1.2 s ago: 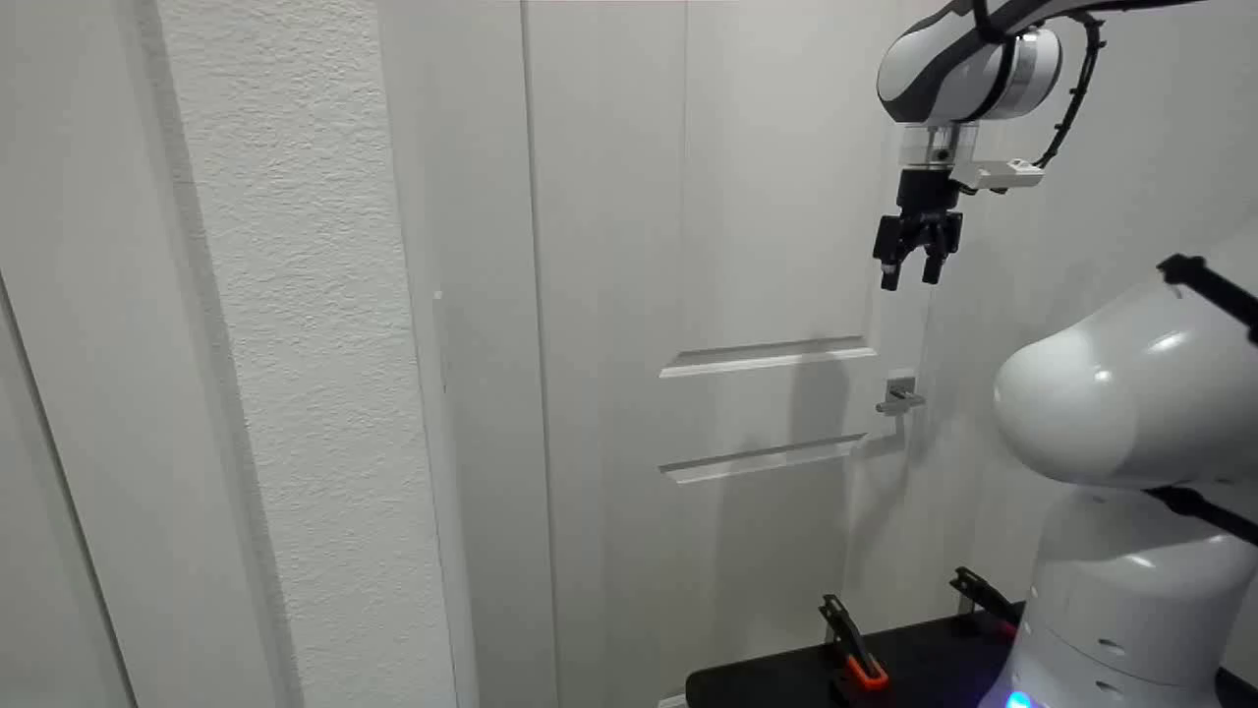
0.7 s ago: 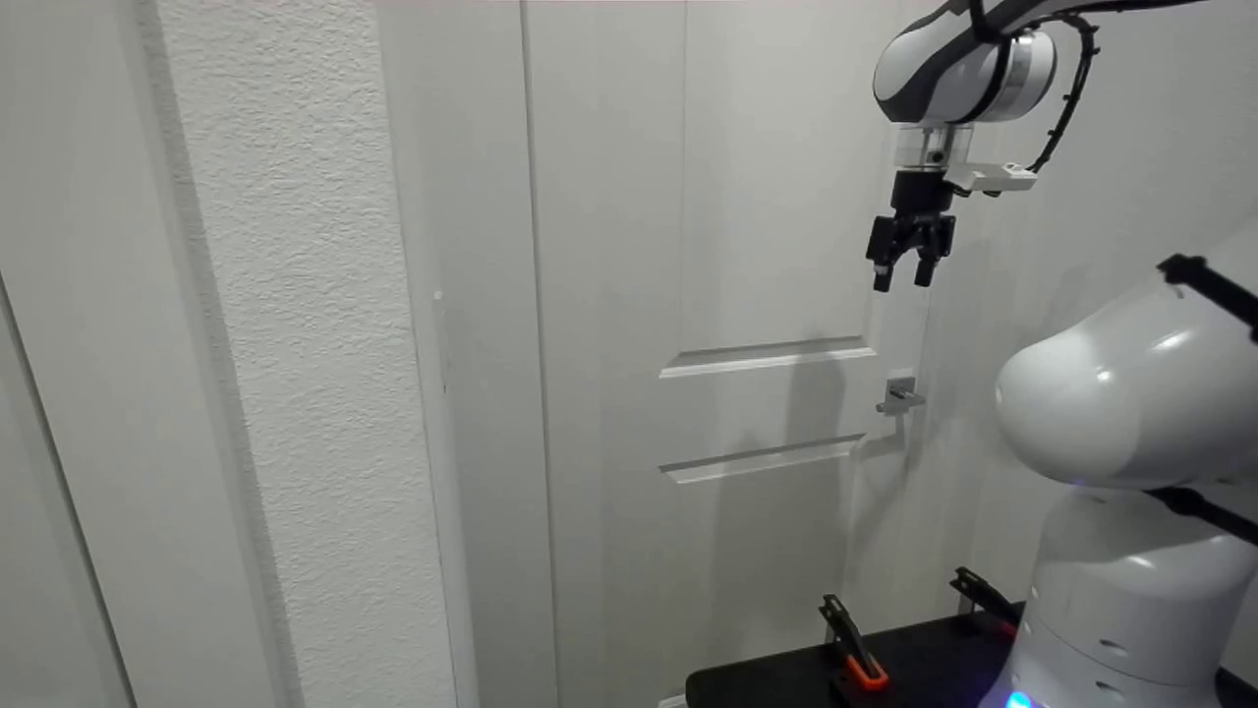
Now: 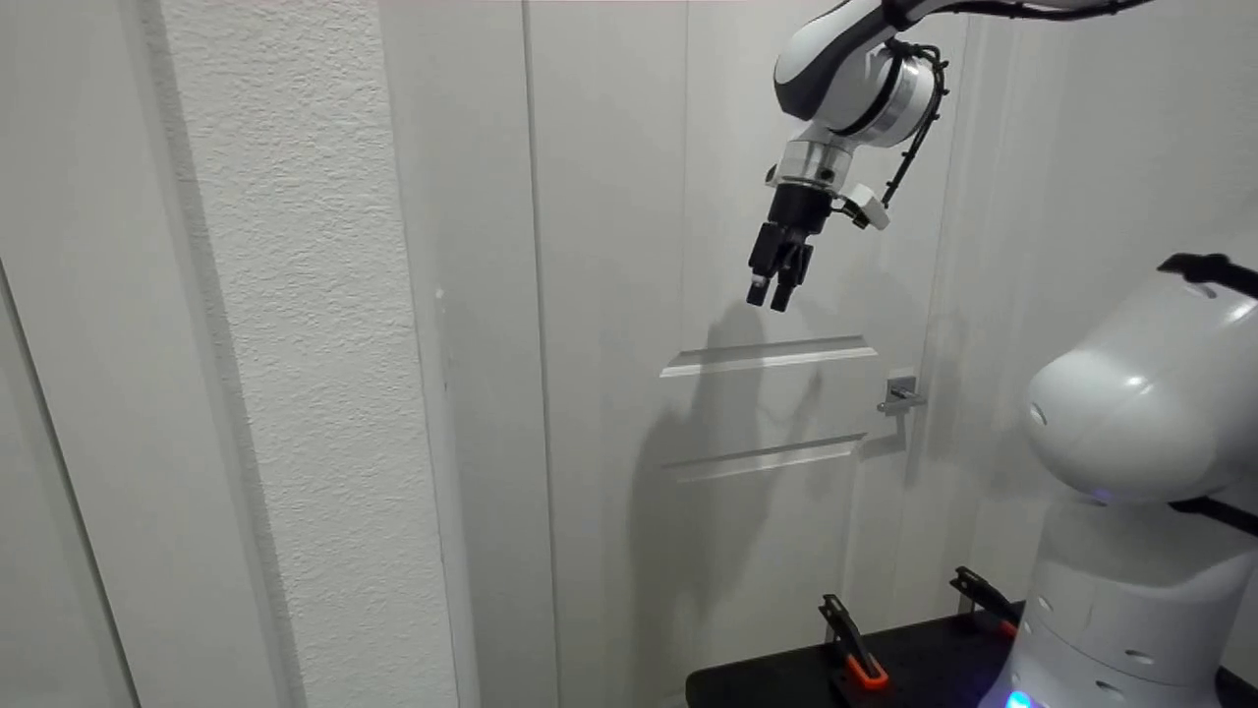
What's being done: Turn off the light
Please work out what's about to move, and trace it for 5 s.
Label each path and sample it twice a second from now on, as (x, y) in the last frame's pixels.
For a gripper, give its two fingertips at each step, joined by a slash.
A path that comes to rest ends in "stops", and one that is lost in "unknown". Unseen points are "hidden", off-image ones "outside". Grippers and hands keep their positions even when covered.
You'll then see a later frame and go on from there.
gripper: (772, 311)/(752, 306) (719, 317)/(711, 310) (677, 312)/(671, 309) (648, 297)/(638, 301) (634, 298)/(625, 302) (634, 299)/(625, 302) (617, 316)/(610, 320) (535, 334)/(527, 345) (505, 326)/(491, 349) (488, 329)/(483, 343) (485, 346)/(485, 347)

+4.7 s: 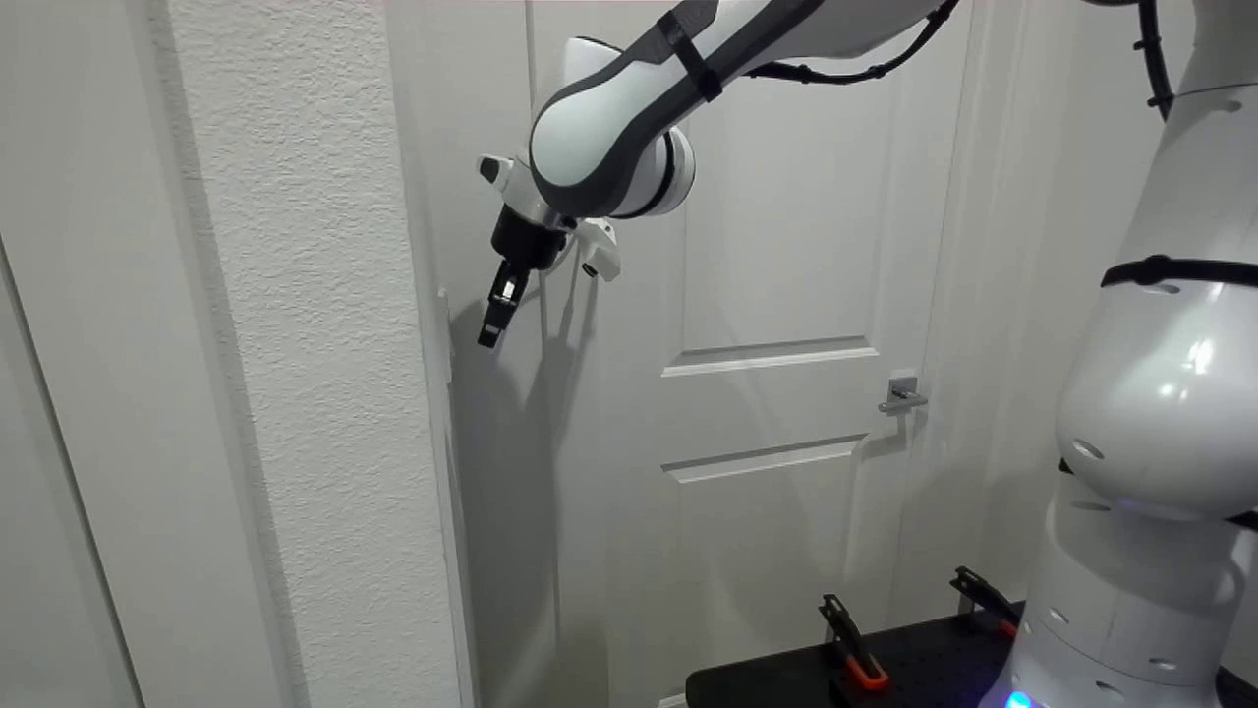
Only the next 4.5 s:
gripper: (487, 335)/(485, 342) (483, 349)/(483, 349) (472, 346)/(472, 346) (458, 342)/(458, 343) (459, 350)/(458, 350) (494, 371)/(494, 372) (561, 359)/(561, 359) (673, 312)/(673, 312) (769, 264)/(770, 258) (778, 252)/(783, 241)

